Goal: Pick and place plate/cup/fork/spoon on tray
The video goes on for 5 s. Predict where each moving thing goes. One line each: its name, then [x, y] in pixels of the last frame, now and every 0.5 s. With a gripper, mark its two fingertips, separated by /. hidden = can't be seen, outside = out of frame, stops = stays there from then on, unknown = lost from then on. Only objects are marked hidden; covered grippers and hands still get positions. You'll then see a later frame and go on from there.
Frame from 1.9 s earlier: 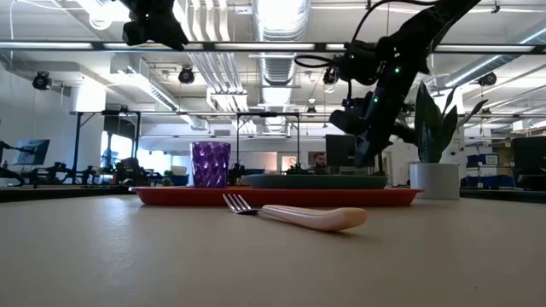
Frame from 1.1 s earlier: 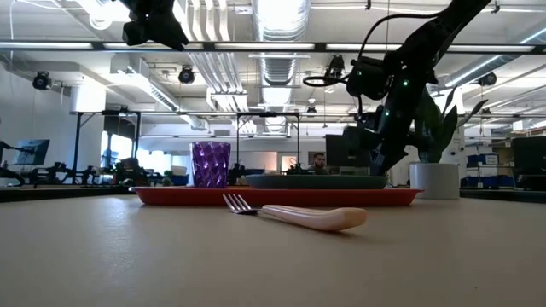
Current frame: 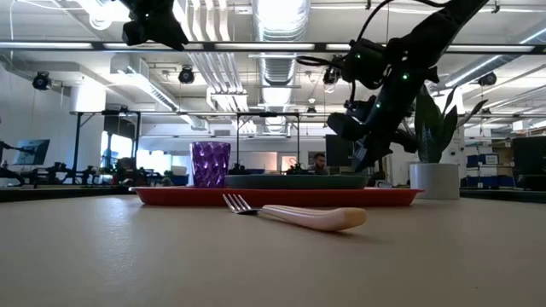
dark green plate: [296, 182] [296, 182] [269, 182] [258, 182] stops
robot's left gripper: [182, 47]/[185, 42] [182, 47]/[185, 42] [182, 47]/[185, 42] [182, 47]/[185, 43] [182, 48]/[185, 43] [182, 48]/[185, 43] [181, 48]/[184, 44] [166, 51]/[168, 47] [159, 39]/[160, 34] [154, 38]/[155, 33] [152, 39]/[153, 34]
robot's right gripper: [348, 173]/[348, 173] [357, 185]/[358, 185] [332, 195]/[333, 195] [334, 175]/[334, 175] [310, 145]/[310, 145] [319, 97]/[319, 98] [306, 83]/[314, 101] [252, 120]/[268, 139] [258, 193]/[276, 199] [269, 200]/[285, 202] [266, 202]/[282, 202]

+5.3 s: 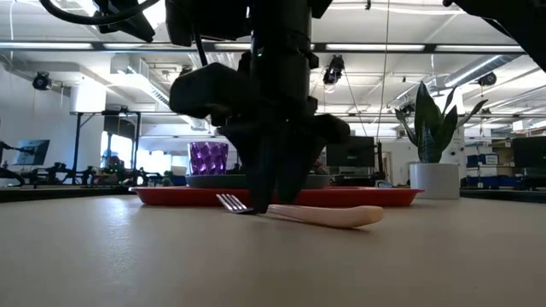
fork with pink handle: [304, 213] [303, 213] [288, 196] [283, 121] [305, 100] [343, 90] [370, 122] [375, 160] [376, 170] [376, 179] [376, 183]
robot's right gripper: [255, 213]/[273, 213] [258, 222]/[270, 221] [257, 214]/[260, 214] [261, 103]/[264, 103] [292, 107]/[294, 106] [333, 96]/[335, 96] [358, 126]/[360, 126] [363, 162]/[365, 162] [368, 178]/[369, 178] [367, 187]/[369, 187] [366, 193]/[367, 193]

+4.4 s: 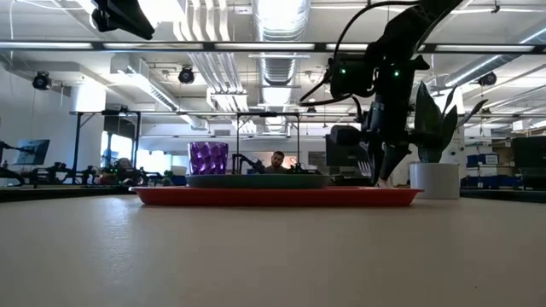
fork with pink handle: [376, 178] [376, 182] [375, 187] [374, 190] [371, 191] [369, 193] stops
robot's left gripper: [151, 37]/[153, 32] [152, 36]/[153, 32] [152, 36]/[153, 32] [152, 36]/[153, 32] [152, 36]/[153, 32] [152, 36]/[153, 32] [152, 37]/[153, 32] [152, 36]/[153, 32] [155, 38]/[156, 34] [159, 44]/[161, 40] [158, 43]/[160, 39]
robot's right gripper: [370, 186]/[372, 186] [366, 193]/[367, 193] [365, 193]/[367, 193] [363, 193]/[367, 194] [362, 193]/[367, 193] [360, 192]/[368, 193] [327, 151]/[327, 151] [326, 132]/[326, 132] [307, 168]/[307, 168] [280, 171]/[281, 171] [280, 183]/[281, 183]

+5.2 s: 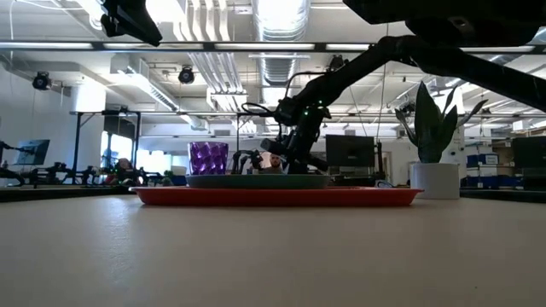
dark green plate: [258, 182] [246, 182] [233, 182] [225, 182] stops
purple cup: [208, 165] [196, 164] [185, 163] [178, 162] stops
red tray: [276, 196] [264, 197] [251, 199] [244, 200] stops
robot's left gripper: [158, 43]/[160, 39] [159, 43]/[160, 39] [158, 43]/[160, 39] [158, 42]/[159, 38] [153, 46]/[154, 42] [138, 62]/[140, 57] [74, 61]/[74, 61] outside outside outside outside
robot's right gripper: [281, 184]/[282, 184] [278, 189]/[278, 189] [266, 190]/[266, 190] [267, 193]/[267, 193] [267, 133]/[267, 133] [272, 32]/[272, 33] [272, 26]/[272, 27] [268, 35]/[269, 35] [264, 29]/[264, 29] stops

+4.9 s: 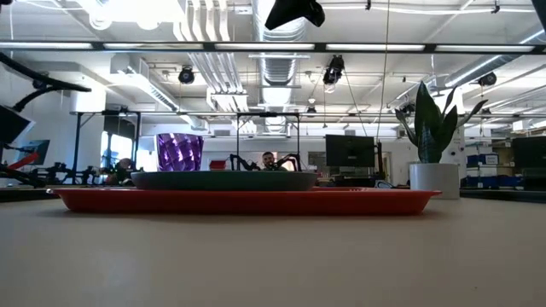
spoon with wooden handle: hidden hidden hidden [39, 215] [82, 213] [125, 211] [131, 210] stops
robot's left gripper: outside outside [2, 224]/[2, 224] outside outside [127, 214]/[127, 214] [145, 129]/[145, 129] [169, 15]/[169, 15] outside outside outside
robot's right gripper: [267, 30]/[267, 31] [267, 30]/[267, 30] [270, 29]/[270, 29] [271, 30]/[271, 30] [275, 32]/[275, 32] [276, 27]/[277, 27] [278, 19]/[278, 19] [280, 34]/[280, 34] [211, 29]/[211, 30] [183, 51]/[187, 59] [190, 121]/[197, 129]

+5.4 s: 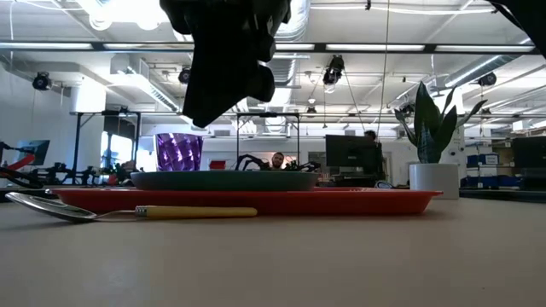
spoon with wooden handle: [131, 210] [131, 210] [131, 210] [131, 210] [131, 210] [131, 210] [132, 210] [134, 210] [139, 210] stops
robot's right gripper: [188, 119]/[195, 126] [189, 183]/[197, 187] [179, 184]/[187, 187] [169, 187]/[180, 190] [176, 192]/[185, 194] [185, 205]/[192, 206] [188, 223]/[195, 224] [190, 238]/[197, 237] [193, 237]/[194, 237] [193, 239]/[193, 239] [181, 227]/[191, 229]

